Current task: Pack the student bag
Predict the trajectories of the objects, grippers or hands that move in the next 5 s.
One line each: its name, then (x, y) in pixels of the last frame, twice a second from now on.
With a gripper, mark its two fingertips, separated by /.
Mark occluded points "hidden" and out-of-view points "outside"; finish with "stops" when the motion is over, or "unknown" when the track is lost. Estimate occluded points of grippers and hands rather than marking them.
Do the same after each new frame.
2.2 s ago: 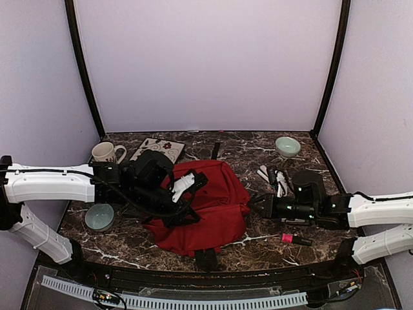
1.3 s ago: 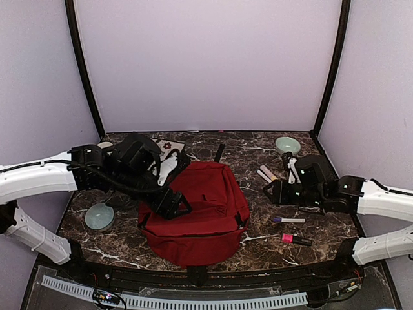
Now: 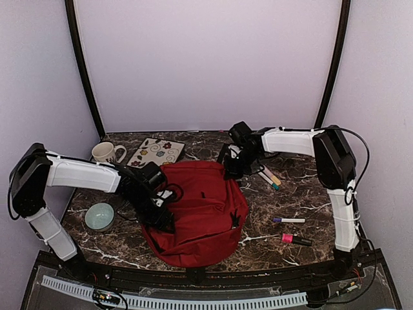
red backpack: (196, 213) (198, 200) (197, 201) (195, 205) stops
robot's left gripper: (158, 226)/(173, 231) (160, 190)/(176, 194) (157, 170)/(173, 174) (183, 165)/(196, 170) (189, 162)/(207, 169) (183, 159)/(200, 162) (199, 187)/(211, 192) (204, 192)/(213, 196) (208, 198)/(208, 199) (206, 184)/(207, 184) (205, 178)/(206, 178)
robot's right gripper: (227, 179)/(227, 179) (242, 186)/(243, 186) (242, 196)/(242, 196) (239, 200)/(245, 200) (259, 182)/(270, 181) (263, 157)/(281, 162) (263, 160)/(281, 166) (265, 163)/(283, 168) (264, 167)/(282, 171) (243, 192)/(259, 182) (233, 204)/(245, 186)

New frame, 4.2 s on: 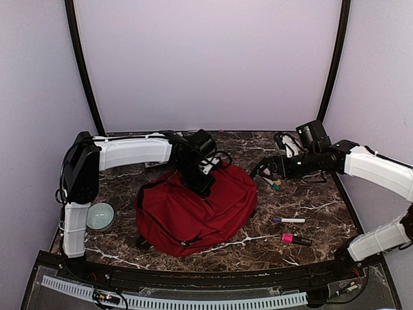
robot's left gripper: (207, 194)/(208, 195) (205, 181)/(206, 182) (206, 174)/(207, 174) (206, 173)/(207, 174) (207, 173)/(208, 173) (207, 173)/(208, 173) (207, 173)/(208, 173) (206, 172)/(207, 172) (191, 171)/(191, 171) (184, 166)/(184, 166) (192, 163)/(193, 163)
robot's right gripper: (259, 173)/(277, 173) (237, 200)/(251, 184) (228, 205)/(238, 188) (214, 195)/(224, 181) (207, 186)/(216, 177) (203, 182)/(211, 174) (204, 183)/(209, 178) (206, 186)/(207, 185) (207, 187)/(207, 186) (207, 188)/(209, 186) (198, 185)/(205, 178)

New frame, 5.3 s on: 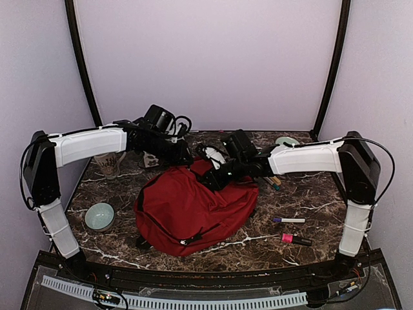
robot's left gripper: (192, 162)/(193, 162) (191, 162)/(192, 162) (186, 162)/(187, 162) (179, 165)/(180, 165) (192, 161)/(193, 161) (202, 164)/(202, 164) (183, 164)/(196, 163) (188, 173)/(192, 173) (196, 188)/(199, 189) (193, 171)/(200, 172) (190, 169)/(197, 169)
robot's right gripper: (200, 183)/(204, 180) (201, 178)/(204, 176) (204, 180)/(204, 179) (207, 179)/(207, 179) (208, 181)/(208, 181) (210, 181)/(211, 181) (210, 176)/(210, 176) (211, 175)/(211, 175) (212, 178)/(212, 178) (211, 181)/(216, 179) (208, 176)/(215, 174)

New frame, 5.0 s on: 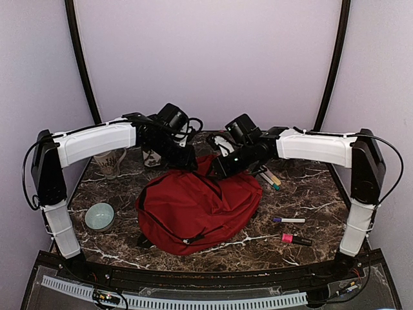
pale highlighter with yellow cap: (270, 175) (270, 175) (270, 175) (273, 173) (276, 170) (274, 164) (260, 166) (247, 172) (244, 172) (243, 171) (219, 174)
white marker with teal cap: (268, 180) (268, 180) (268, 180) (265, 183) (262, 185) stops
robot's left gripper: (190, 169)/(197, 169) (184, 159)/(196, 159) (170, 159)/(186, 158) (168, 156)/(186, 155) (174, 152)/(192, 152) (191, 145)/(207, 140) (212, 150)/(227, 141) (224, 158)/(235, 149) (232, 163)/(237, 159) (233, 161)/(235, 159) (211, 163)/(214, 162)
robot's right gripper: (208, 176)/(215, 174) (257, 154)/(267, 153) (268, 175)/(278, 173) (270, 176)/(277, 175) (273, 177)/(276, 177) (273, 159)/(278, 158) (257, 171)/(260, 167) (244, 176)/(246, 173) (241, 174)/(243, 171) (237, 171)/(242, 164) (232, 168)/(248, 153)

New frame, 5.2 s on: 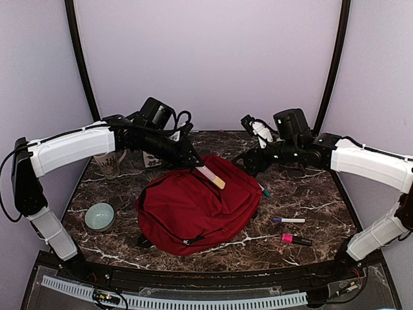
pale highlighter with yellow cap: (210, 176) (196, 178) (193, 178) (196, 181) (196, 183) (194, 187) (200, 188) (207, 189) (211, 192) (215, 195) (216, 196)
robot's left gripper: (200, 166)/(203, 165) (186, 169)/(189, 168) (187, 172)/(190, 170) (188, 176)/(191, 174) (188, 176)/(191, 174) (185, 181)/(188, 179) (189, 187)/(191, 184) (203, 184)/(205, 180) (206, 187)/(210, 177) (196, 194)/(202, 178) (181, 183)/(188, 167)
robot's right gripper: (233, 162)/(250, 149) (240, 149)/(260, 145) (236, 156)/(249, 153) (214, 183)/(224, 178) (213, 190)/(216, 188) (212, 187)/(213, 187) (212, 186)/(212, 186) (211, 183)/(211, 183) (211, 179)/(211, 179) (214, 184)/(214, 184) (216, 187)/(220, 186)

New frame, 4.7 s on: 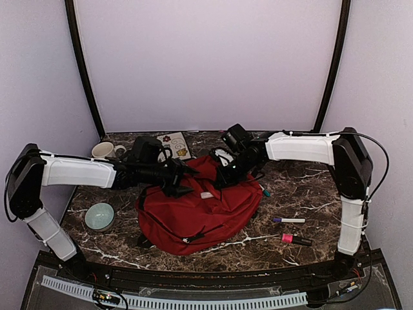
white marker with teal cap: (261, 186) (261, 186) (261, 186) (261, 186) (261, 186) (261, 186) (261, 185) (265, 181) (274, 172) (277, 164) (268, 167)
robot's left gripper: (193, 190)/(199, 173) (175, 178)/(182, 162) (157, 162)/(169, 149) (152, 145)/(169, 138) (153, 142)/(170, 136) (142, 139)/(159, 132) (140, 140)/(157, 133) (141, 140)/(158, 133) (171, 146)/(185, 140) (188, 144)/(200, 138) (203, 149)/(214, 142)
robot's right gripper: (216, 187)/(216, 187) (215, 185)/(222, 183) (237, 163)/(249, 161) (276, 168)/(291, 168) (270, 187)/(281, 185) (264, 192)/(270, 189) (265, 192)/(269, 190) (269, 192)/(270, 191) (279, 180)/(281, 180) (279, 170)/(281, 170) (272, 179)/(273, 179)

